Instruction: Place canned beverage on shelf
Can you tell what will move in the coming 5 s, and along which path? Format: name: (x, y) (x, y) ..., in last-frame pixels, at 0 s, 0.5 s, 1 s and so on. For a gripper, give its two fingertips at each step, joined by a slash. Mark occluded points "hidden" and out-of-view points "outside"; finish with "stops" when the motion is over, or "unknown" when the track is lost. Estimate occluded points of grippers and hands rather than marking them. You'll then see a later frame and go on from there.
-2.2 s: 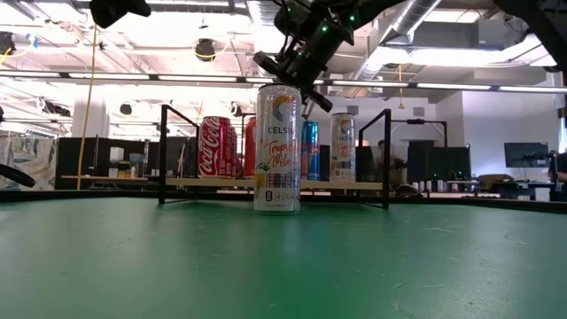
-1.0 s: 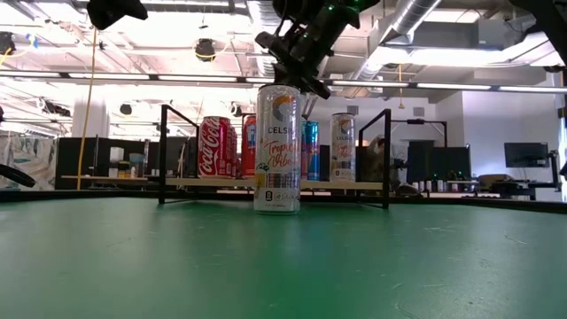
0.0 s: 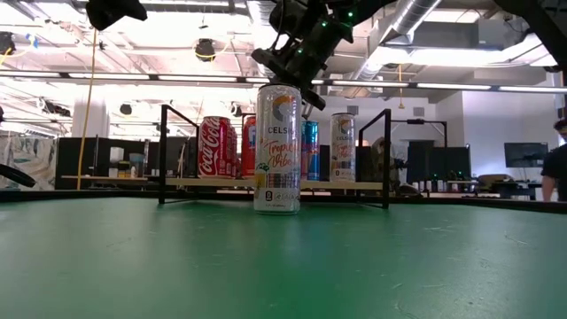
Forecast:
robot's left gripper: (148, 17)/(148, 16) (148, 18)/(148, 17) (148, 17)/(148, 16) (149, 16)/(149, 16) (155, 9)/(155, 8) outside (169, 10)/(169, 9) stops
robot's right gripper: (265, 120)/(266, 120) (259, 114)/(260, 115) (257, 111)/(257, 111) (314, 13)/(315, 15) outside outside outside outside outside outside outside

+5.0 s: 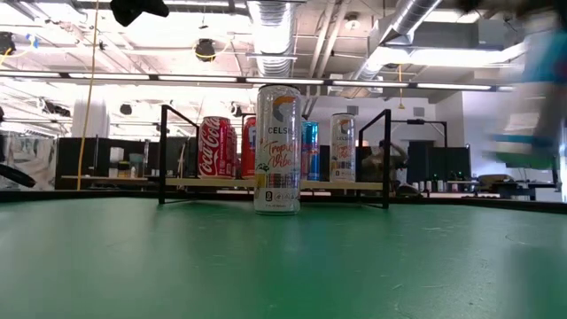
blue Red Bull can: (537, 99) (361, 108) (337, 124) (322, 134) (322, 134) (324, 138) (326, 142) stops
robot's left gripper: (169, 13)/(169, 13) (170, 14)/(169, 13) (170, 16)/(170, 15) (170, 16)/(170, 15) (170, 16)/(170, 16) (170, 16)/(170, 16) (170, 16)/(170, 16) (170, 18)/(170, 17) (168, 20)/(168, 19) (167, 20)/(167, 19) (163, 24)/(163, 23)
robot's right gripper: outside (371, 84)/(383, 95) (336, 114)/(344, 117) (334, 116)/(341, 120) (334, 115)/(341, 120) (334, 115)/(341, 120) (333, 116)/(342, 120) (341, 73)/(348, 83) (350, 97)/(356, 104) (349, 140)/(350, 140) (334, 142)/(334, 142)

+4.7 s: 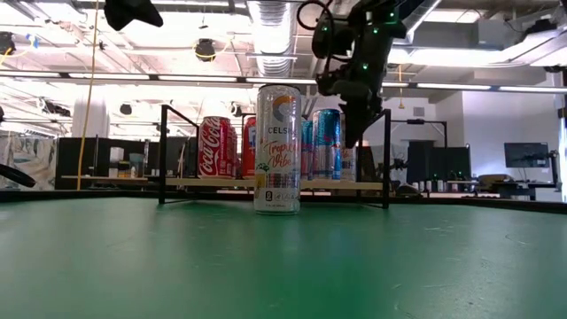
blue Red Bull can: (327, 144) (323, 145) (318, 145) (313, 145) stops
robot's left gripper: (164, 24)/(164, 23) (163, 24)/(163, 24) (163, 24)/(163, 24) (163, 24)/(163, 24) (163, 25)/(163, 25) (164, 26)/(164, 25) (163, 25)/(163, 24) (197, 4)/(196, 3) (267, 3)/(266, 2) (286, 40)/(281, 18) (282, 64)/(275, 34)
robot's right gripper: (349, 149)/(349, 149) (330, 140)/(330, 140) (336, 143)/(337, 143) (331, 140)/(331, 140) (326, 138)/(326, 138) (319, 135)/(320, 135) (316, 133)/(317, 134) (345, 103)/(345, 103) (421, 39)/(421, 39) (429, 33)/(429, 34) (418, 45)/(418, 46)

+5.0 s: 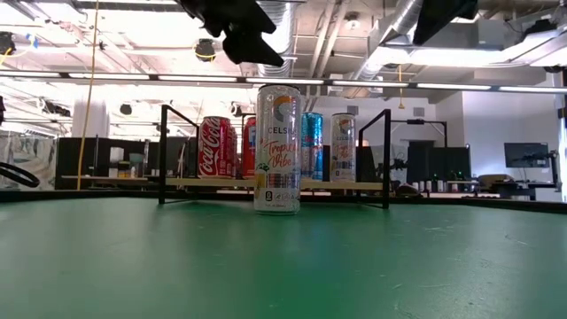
white Celsius can: (278, 150) (278, 150) (278, 150) (278, 150) (289, 131) (315, 94) (342, 94) (347, 126) (347, 137) stops
robot's left gripper: (282, 64)/(275, 34) (297, 109)/(299, 87) (295, 131)/(304, 110) (286, 115)/(293, 94) (284, 115)/(287, 101) (312, 59)/(318, 45) (339, 62)/(345, 54) (349, 97)/(354, 94) (347, 103)/(355, 100) (351, 96)/(360, 93) (346, 34)/(357, 19)
robot's right gripper: (418, 45)/(418, 46) (417, 59)/(417, 59) (417, 62)/(416, 62) (410, 60)/(410, 60) (410, 60)/(410, 60) (417, 63)/(417, 64) (434, 65)/(434, 65) (439, 52)/(439, 53) (438, 52)/(438, 53) (438, 52)/(438, 52) (412, 42)/(412, 43)

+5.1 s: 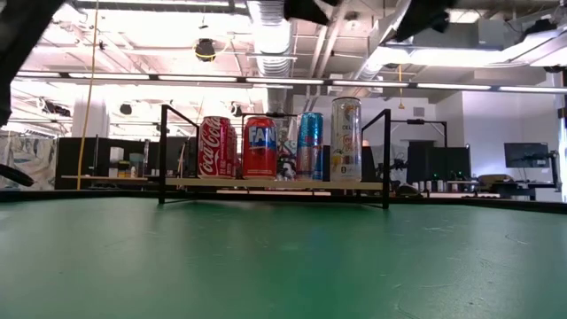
robot's left gripper: (334, 22)/(343, 5) (236, 34)/(235, 30) (213, 42)/(213, 41) (213, 26)/(213, 26) (213, 28)/(213, 28) (209, 23)/(209, 23) outside (170, 17)/(170, 17) (165, 63)/(165, 63) (166, 67)/(166, 67) (166, 97)/(166, 97)
robot's right gripper: (397, 41)/(397, 42) (343, 83)/(343, 83) (336, 101)/(336, 101) (340, 107)/(340, 107) (338, 93)/(339, 93) (360, 27)/(360, 28) outside (421, 26)/(421, 27) (441, 65)/(440, 66) (461, 76)/(460, 77) (454, 89)/(453, 90)

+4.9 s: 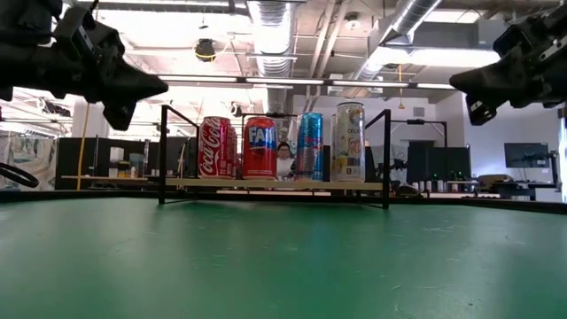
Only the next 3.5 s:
robot's left gripper: (167, 85)/(167, 85) (164, 111)/(164, 111) (143, 160)/(143, 160) (139, 166)/(139, 166) stops

